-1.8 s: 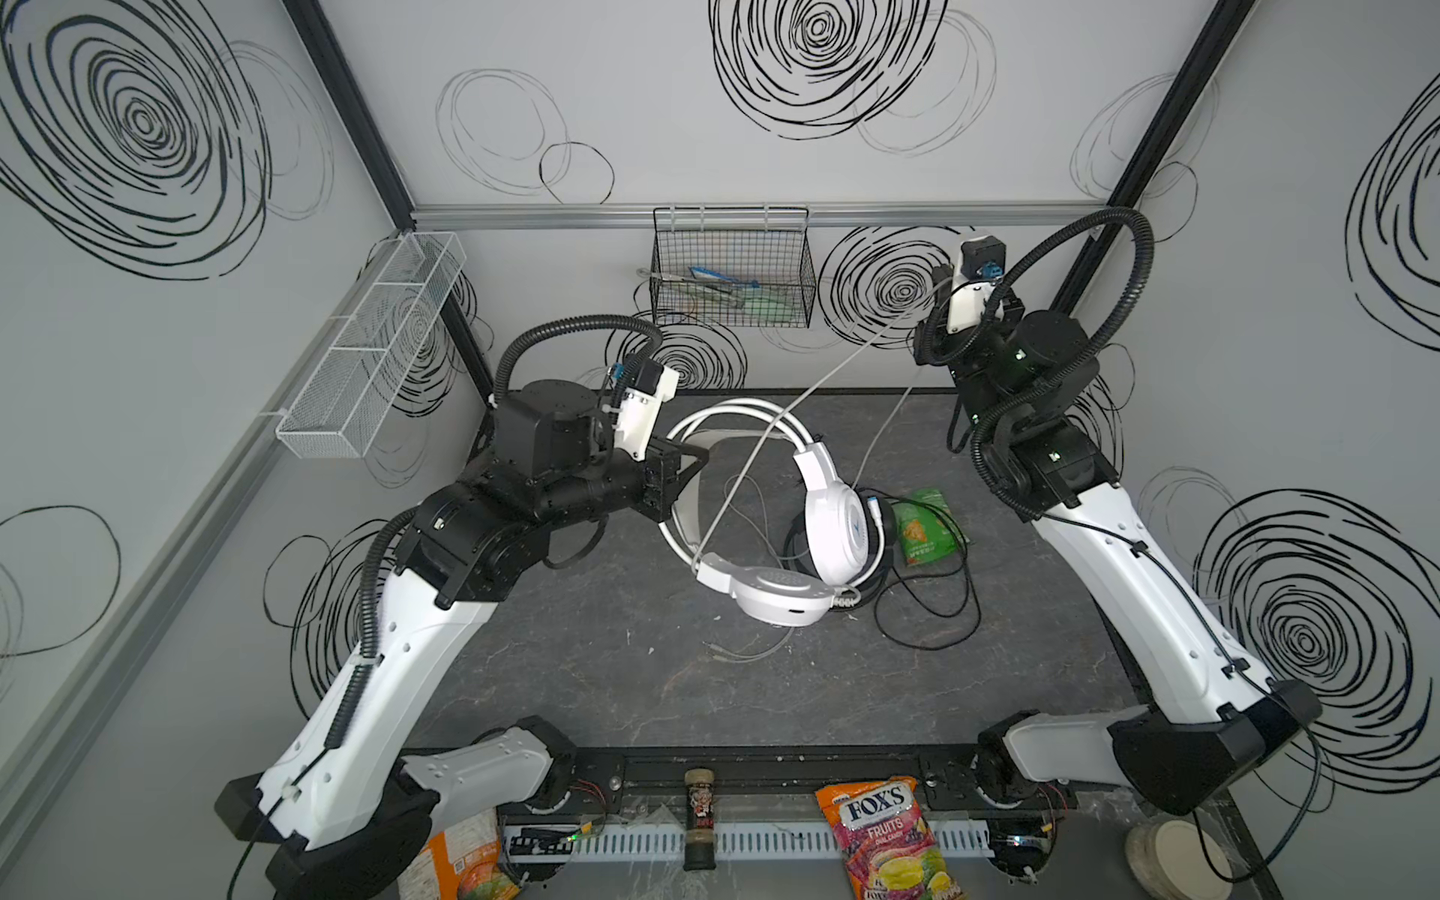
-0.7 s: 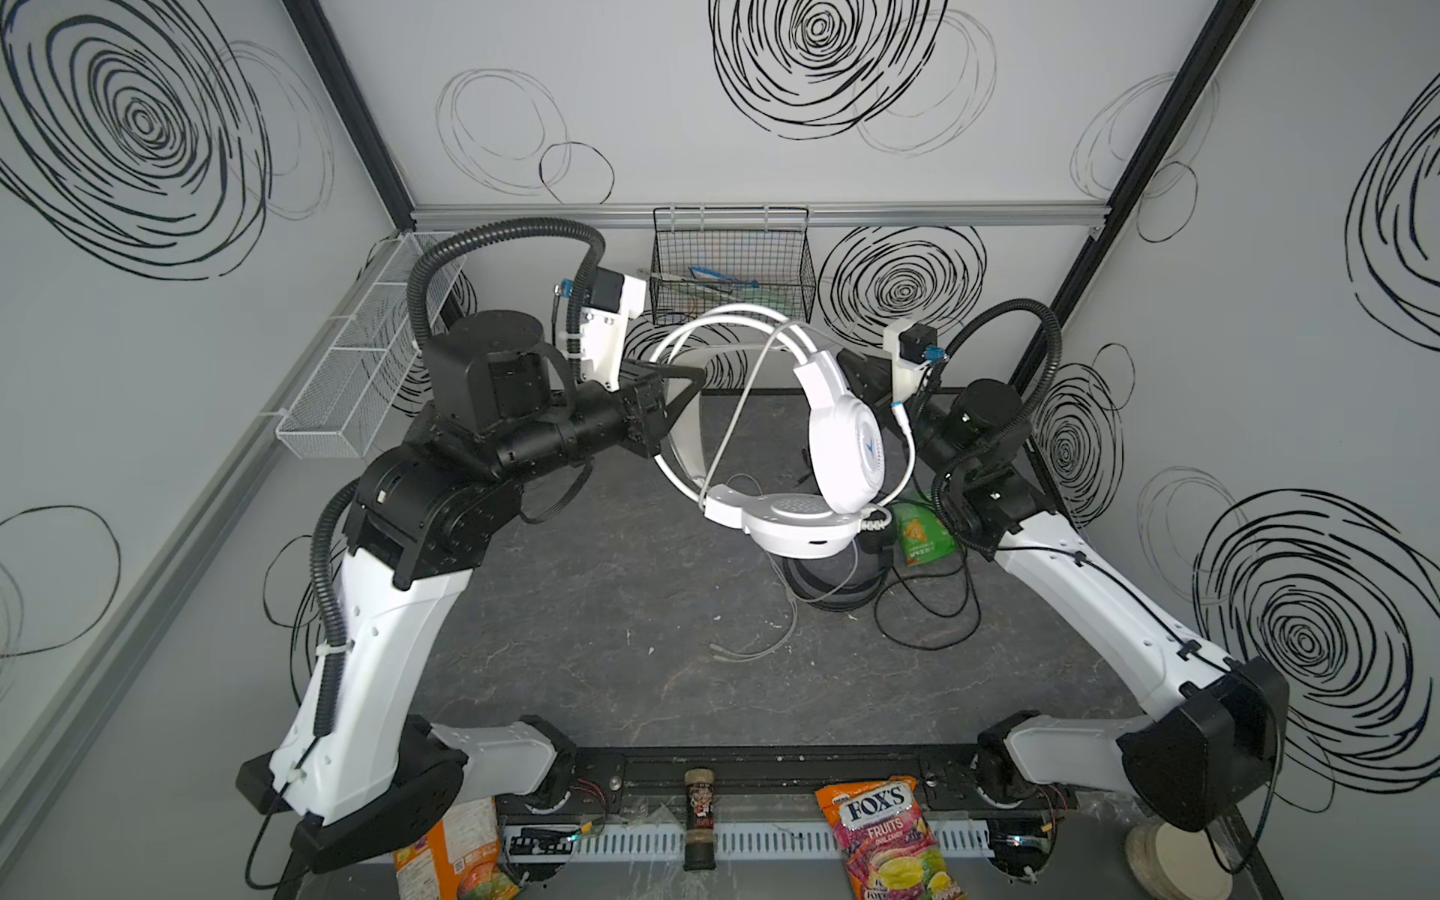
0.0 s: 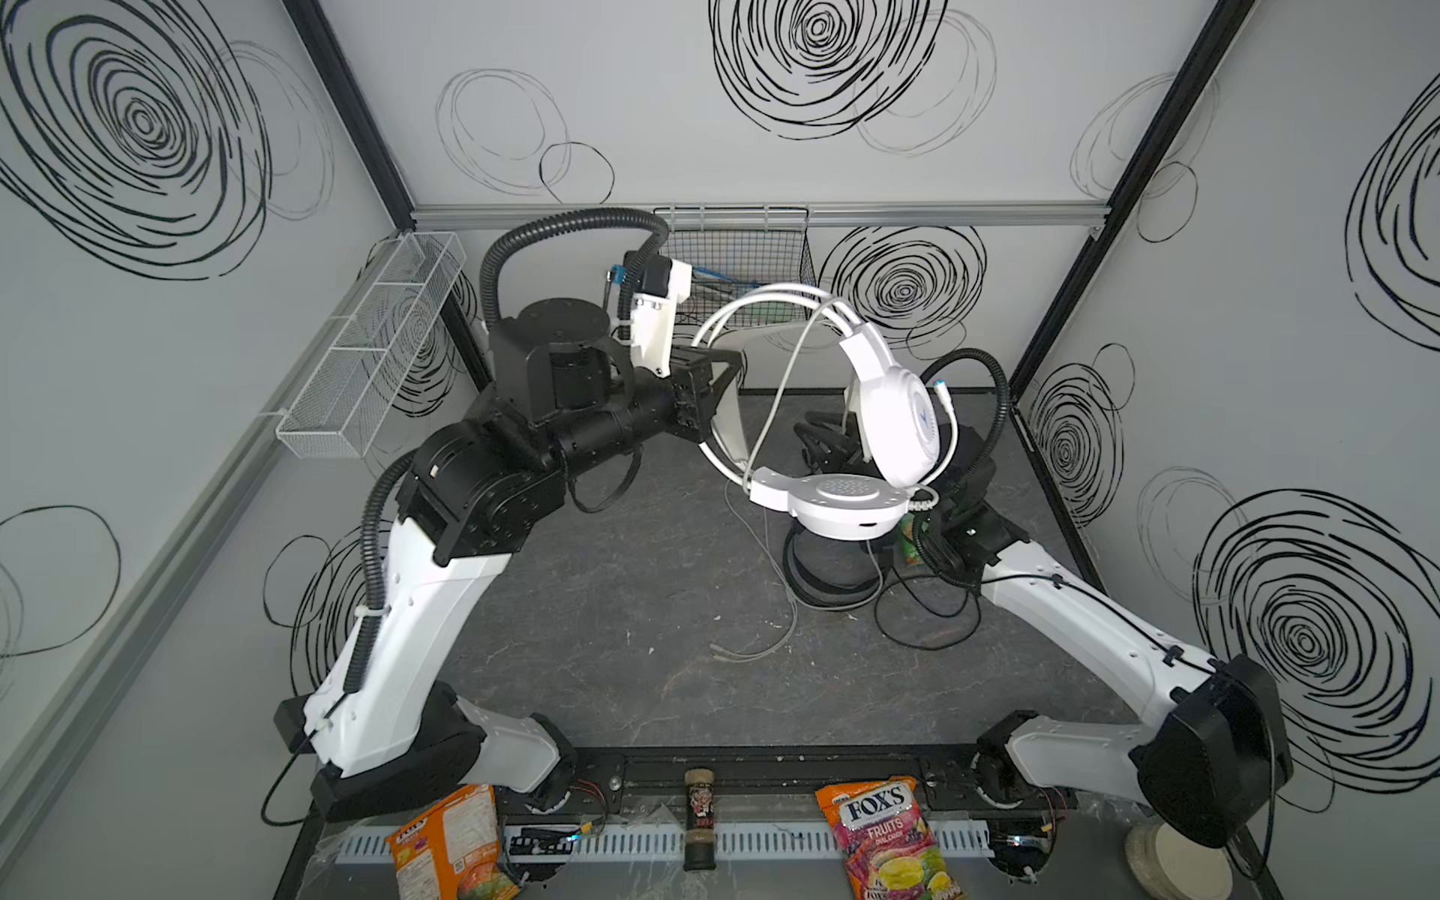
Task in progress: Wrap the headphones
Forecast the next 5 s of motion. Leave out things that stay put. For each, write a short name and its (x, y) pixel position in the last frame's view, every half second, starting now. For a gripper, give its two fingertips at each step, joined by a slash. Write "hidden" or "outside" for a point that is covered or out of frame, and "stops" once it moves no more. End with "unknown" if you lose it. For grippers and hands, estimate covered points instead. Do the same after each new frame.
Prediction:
white headphones with cable: (819, 414) (809, 377) (800, 340) (787, 309) (716, 281) (683, 258) (670, 296) (667, 367) (696, 432) (737, 483) (768, 527)
robot's left gripper: (737, 359)/(740, 360) (753, 335)/(757, 336) (714, 299)/(718, 299) (704, 271)/(707, 270) (635, 265)/(637, 264) (595, 274)/(597, 272) (589, 314)/(592, 312) (581, 367)/(585, 365) (614, 403)/(618, 403) (681, 450)/(684, 451) (706, 456)/(709, 458)
robot's right gripper: (796, 425)/(806, 415) (789, 450)/(805, 432) (791, 475)/(804, 461) (785, 492)/(794, 481) (783, 494)/(784, 494) (760, 546)/(760, 545) (691, 597)/(691, 596) (706, 501)/(706, 500) (787, 372)/(788, 369) (818, 323)/(828, 312) (870, 299)/(884, 289)

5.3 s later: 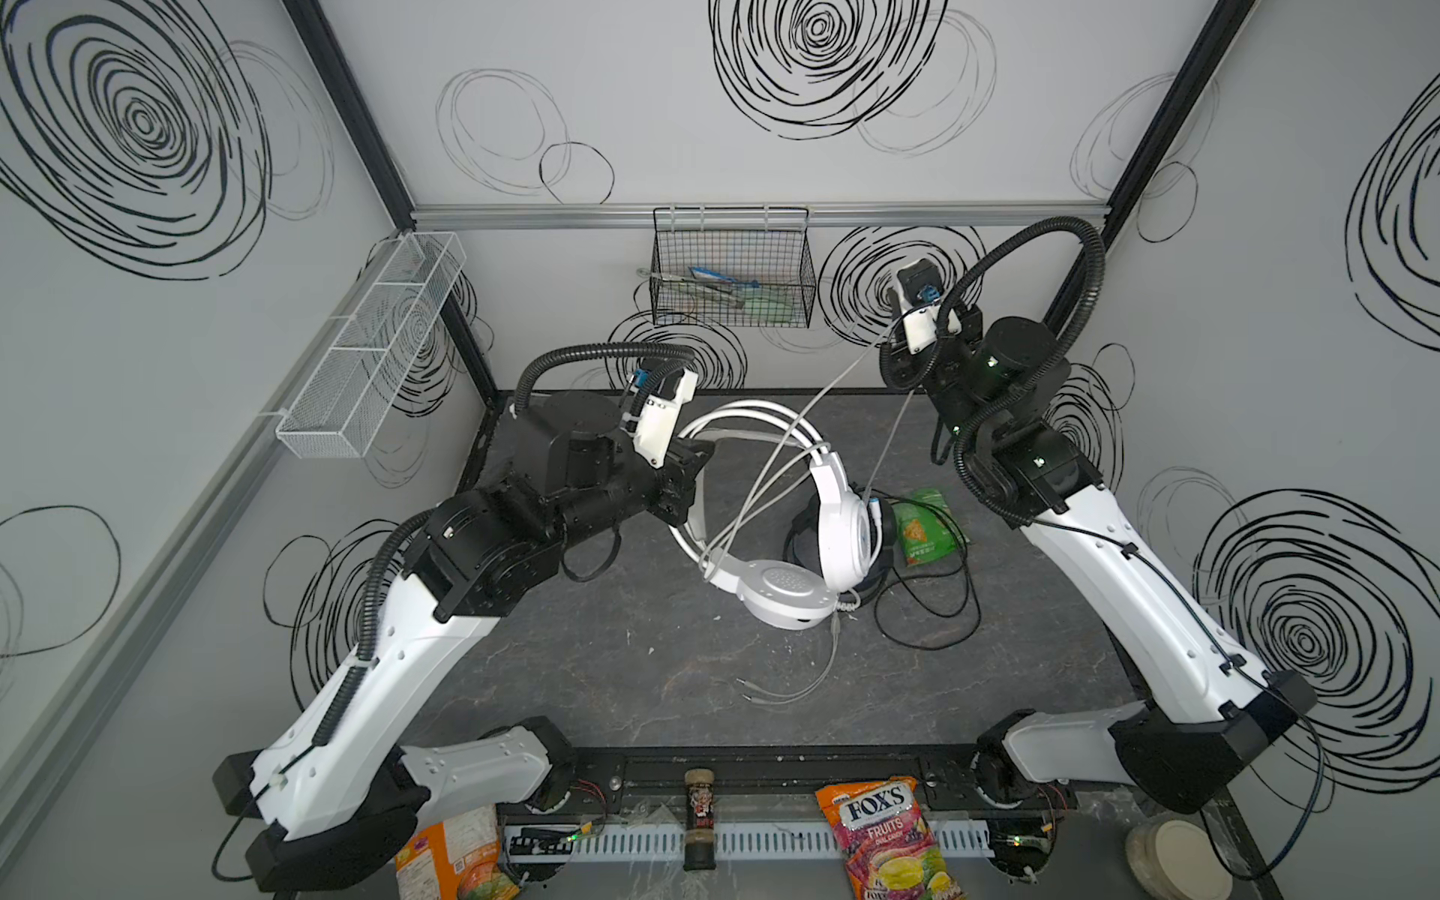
white headphones with cable: (776, 517) (783, 517) (793, 500) (794, 487) (796, 484) (817, 458) (837, 412) (843, 360) (841, 305) (753, 260) (669, 261)
robot's left gripper: (710, 446)/(713, 447) (719, 446)/(722, 448) (735, 420)/(738, 422) (722, 402)/(726, 404) (724, 406)/(727, 408) (743, 378)/(746, 380) (769, 340)/(772, 341) (760, 293)/(763, 294) (730, 256)/(733, 256) (664, 230)/(668, 229) (583, 290)/(587, 288)
robot's right gripper: (892, 289)/(901, 284) (926, 279)/(927, 279) (879, 322)/(891, 316) (860, 359)/(860, 359) (877, 350)/(878, 350) (831, 376)/(844, 369) (799, 393)/(815, 381) (782, 412)/(798, 399) (771, 443)/(779, 434) (752, 477)/(753, 476) (727, 555)/(728, 554)

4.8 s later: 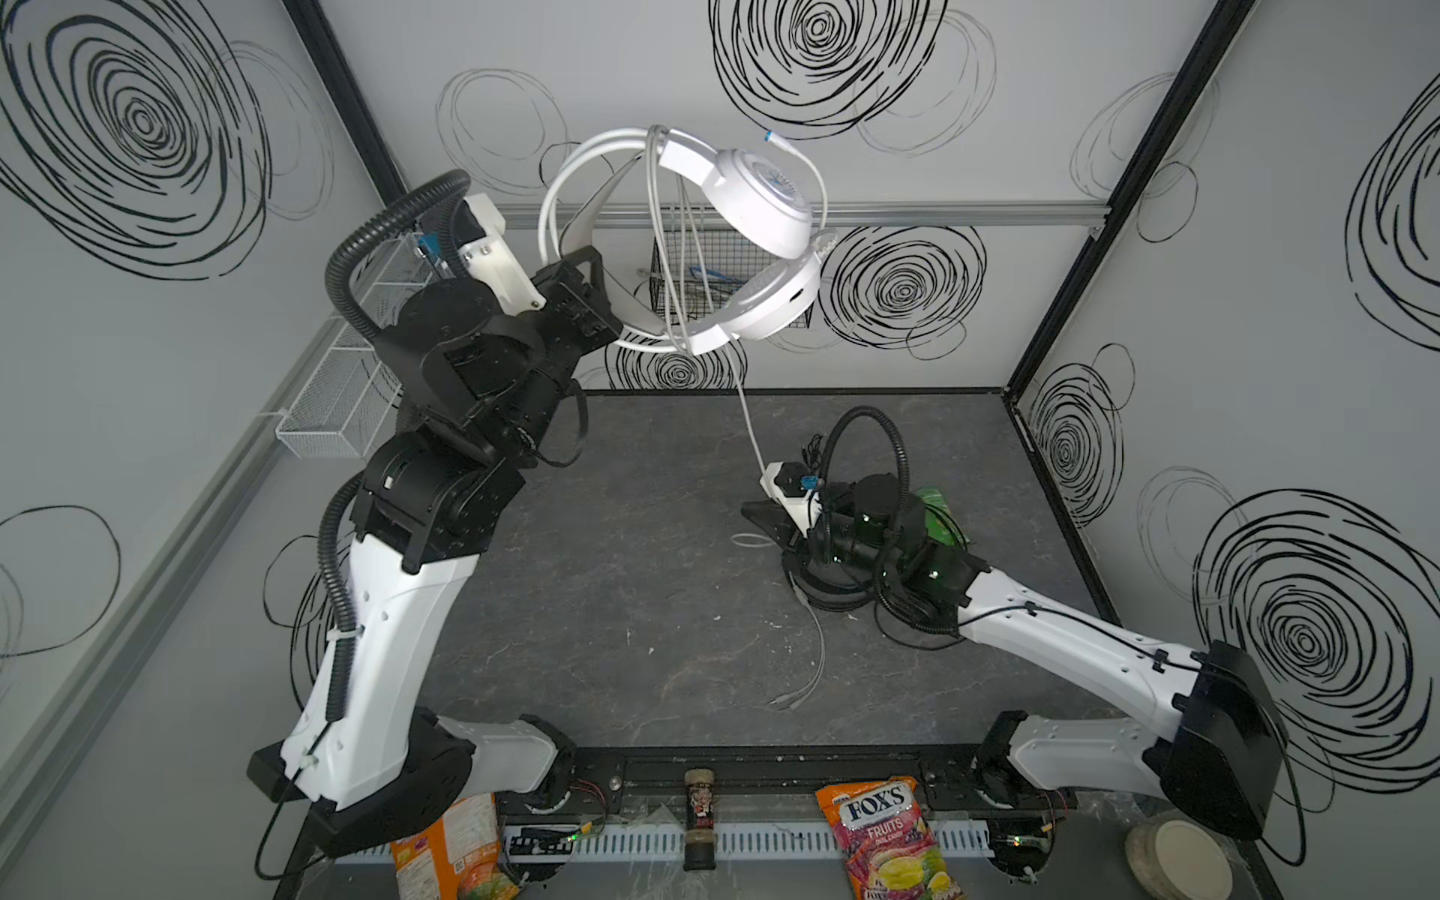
white headphones with cable: (686, 241) (644, 292) (659, 342) (666, 403) (680, 448) (724, 481) (753, 503) (782, 524) (785, 555) (792, 540) (791, 524)
robot's left gripper: (595, 254)/(599, 252) (559, 312)/(562, 310) (582, 352)/(585, 350) (584, 398)/(587, 397) (606, 418)/(610, 418) (657, 438)/(661, 439) (713, 472)/(716, 473) (725, 464)/(728, 465) (732, 493)/(735, 495) (732, 474)/(735, 475) (731, 460)/(734, 461)
robot's right gripper: (742, 511)/(742, 510) (721, 575)/(721, 574) (683, 580)/(683, 579) (695, 498)/(695, 497) (759, 401)/(761, 395) (789, 362)/(792, 357) (796, 347)/(797, 345) (838, 334)/(840, 331) (896, 316)/(903, 312) (898, 331)/(904, 328) (918, 329)/(919, 328)

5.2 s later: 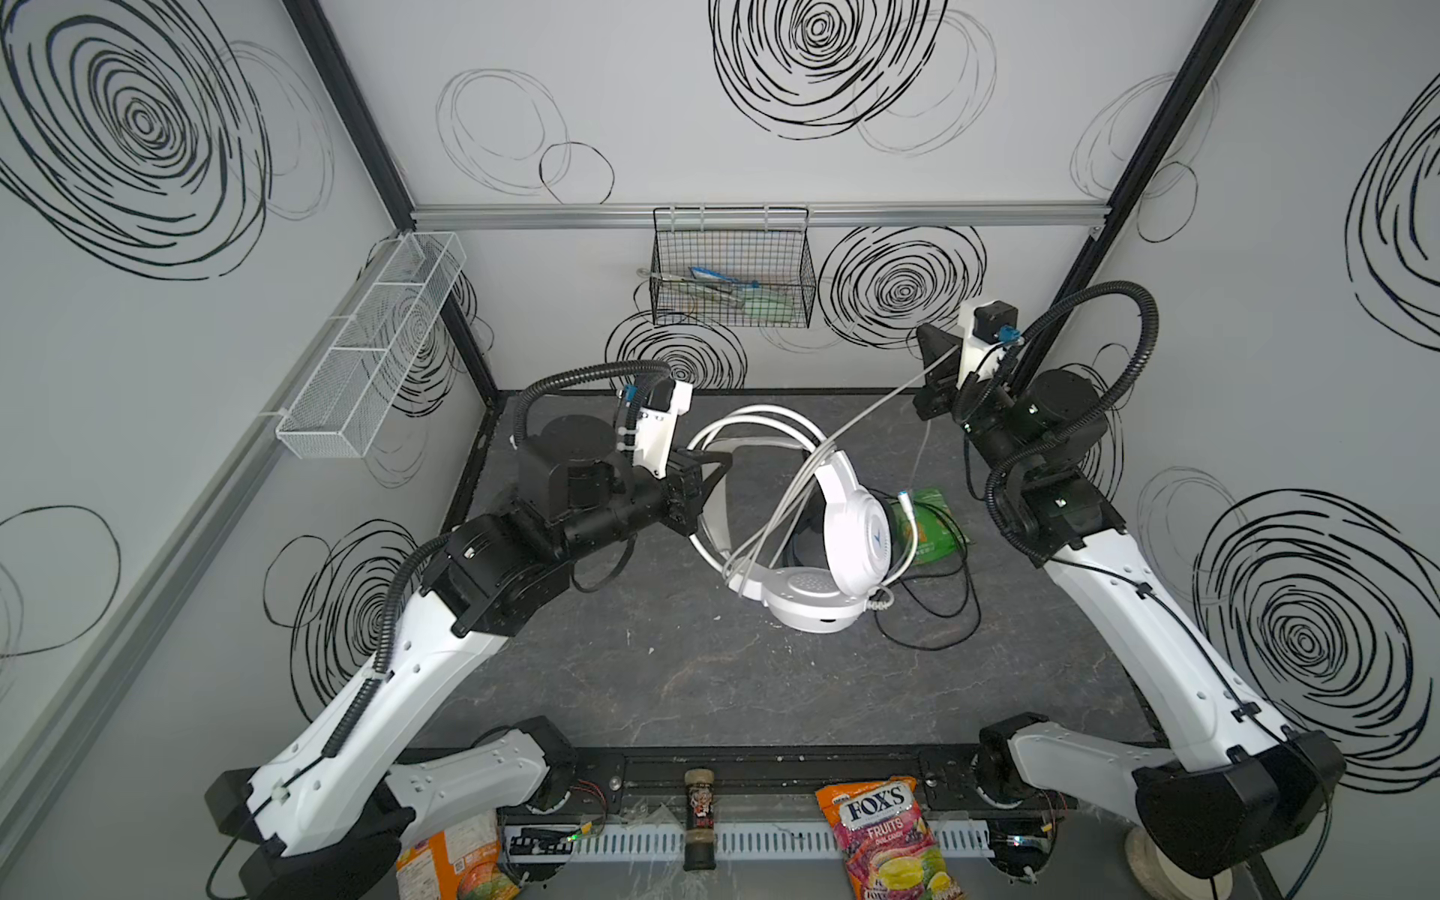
white headphones with cable: (790, 520) (800, 511) (812, 479) (814, 412) (787, 329) (743, 286) (743, 282) (778, 289) (810, 299) stops
robot's left gripper: (728, 458)/(731, 459) (738, 442)/(740, 443) (742, 405)/(744, 407) (740, 352)/(742, 353) (703, 296)/(705, 296) (660, 283)/(662, 282) (658, 281)/(660, 279) (702, 292)/(705, 291) (731, 297)/(733, 295) stops
robot's right gripper: (921, 327)/(922, 326) (890, 339)/(907, 331) (853, 378)/(868, 368) (807, 415)/(819, 404) (777, 452)/(783, 445) (758, 479)/(760, 475) (745, 494)/(758, 469) (734, 503)/(748, 473) (767, 490)/(785, 467) (806, 501)/(827, 476) (772, 526)/(794, 492)

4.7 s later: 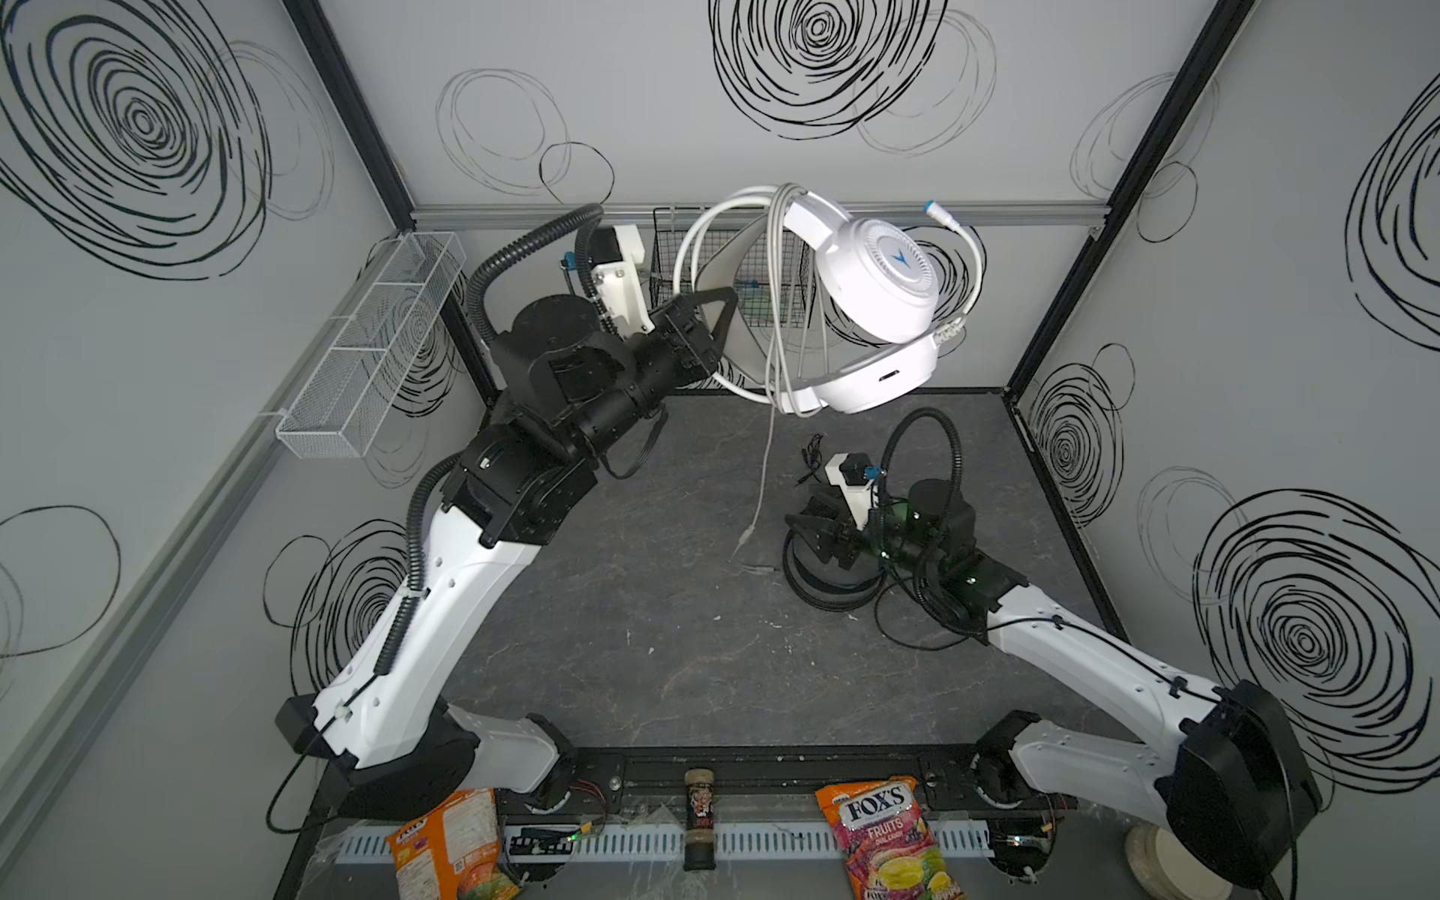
white headphones with cable: (812, 299) (814, 301) (816, 301) (810, 299) (776, 285) (701, 280) (673, 342) (702, 405) (716, 468) (751, 498) (778, 522)
robot's left gripper: (731, 295)/(734, 294) (733, 297)/(735, 295) (736, 299)/(739, 297) (733, 300)/(735, 298) (694, 284)/(696, 283) (616, 288)/(619, 286) (594, 341)/(598, 340) (627, 386)/(631, 387) (653, 425)/(656, 426) (693, 444)/(696, 445) (725, 456)/(728, 457)
robot's right gripper: (786, 518)/(807, 489) (762, 534)/(782, 499) (759, 522)/(777, 494) (750, 509)/(760, 491) (761, 510)/(762, 509) (748, 549)/(749, 547) (722, 561)/(722, 560) (732, 479)/(732, 477) (778, 422)/(779, 420) (811, 398)/(814, 393) (850, 384)/(860, 373)

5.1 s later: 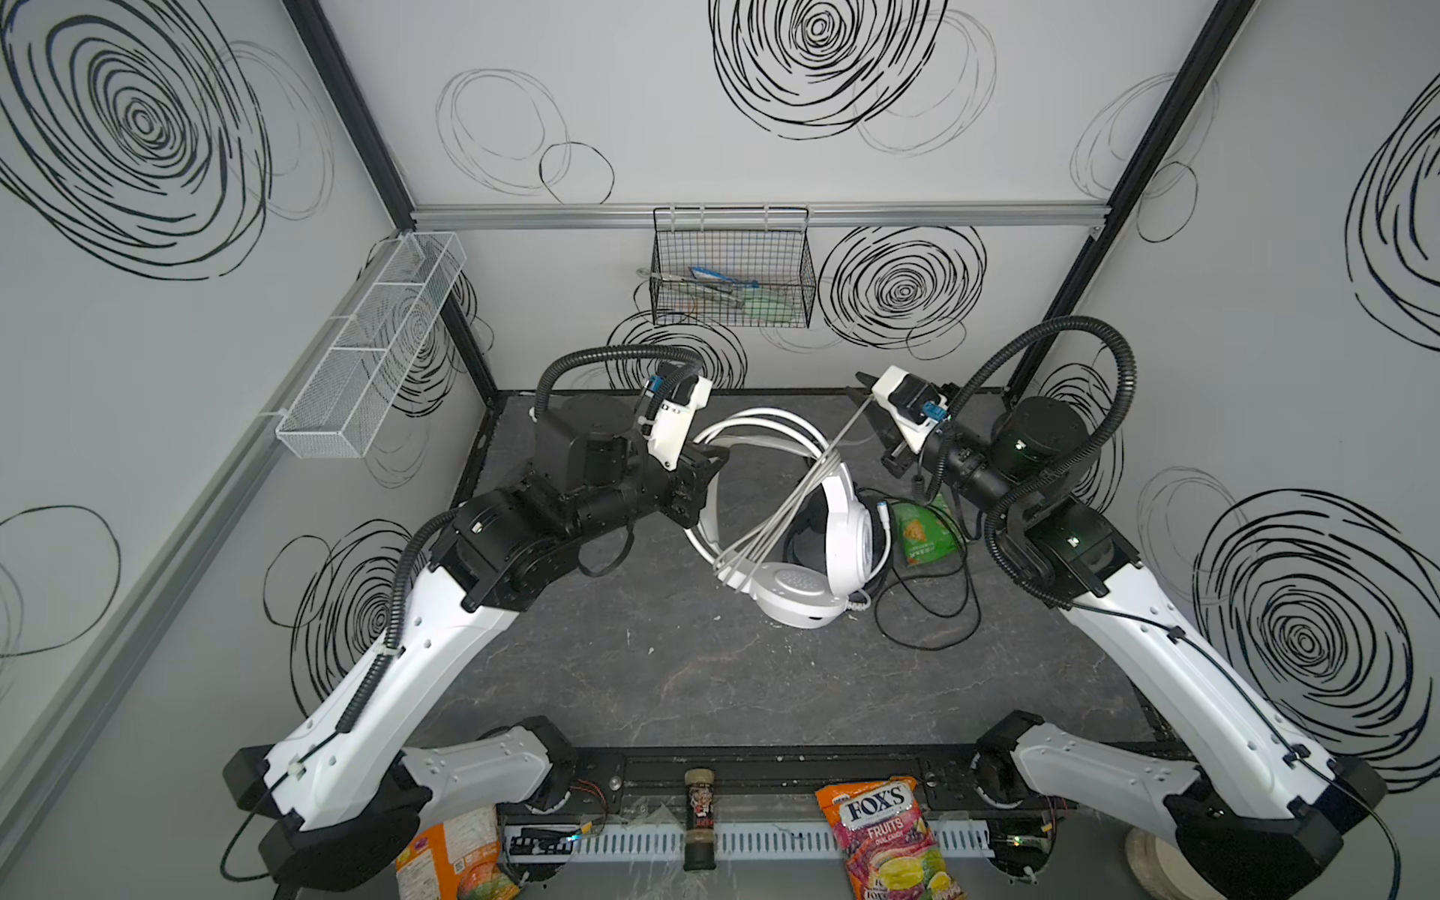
white headphones with cable: (781, 520) (788, 503) (795, 486) (778, 450) (753, 407) (728, 384) (703, 412) (684, 451) (688, 443) (695, 421) (695, 419)
robot's left gripper: (726, 453)/(729, 455) (729, 434)/(731, 435) (739, 418)/(741, 419) (728, 384)/(731, 385) (706, 356)/(708, 356) (663, 408)/(665, 407) (640, 433)/(642, 431) (632, 477)/(633, 476) (637, 455)/(639, 454) (647, 447)/(649, 446) (641, 440)/(651, 429)
robot's right gripper: (849, 386)/(858, 375) (844, 385)/(861, 363) (841, 399)/(856, 380) (837, 407)/(848, 393) (825, 420)/(827, 417) (759, 500)/(760, 498) (708, 533)/(708, 531) (718, 543)/(719, 541) (702, 508)/(703, 507) (704, 494)/(705, 493) (701, 493)/(707, 491)

